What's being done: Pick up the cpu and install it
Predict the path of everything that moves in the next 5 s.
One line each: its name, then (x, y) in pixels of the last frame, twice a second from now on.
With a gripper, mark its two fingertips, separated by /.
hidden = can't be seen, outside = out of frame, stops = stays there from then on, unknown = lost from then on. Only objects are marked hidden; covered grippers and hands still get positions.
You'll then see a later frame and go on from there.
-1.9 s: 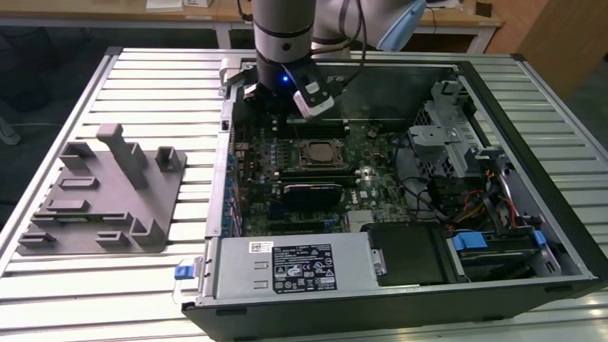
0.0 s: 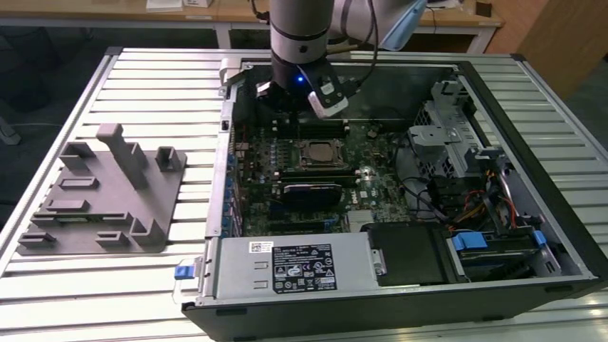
metal CPU socket lever: (300, 129) (309, 132) (315, 134) stops
gripper: (295, 130)/(294, 130) (302, 130)/(301, 130) (306, 130)/(305, 130) (306, 131)/(305, 131) (309, 132)/(308, 132) (312, 132)/(311, 132) (313, 134)/(313, 134) (315, 136)/(314, 136) (316, 137)/(315, 137) stops

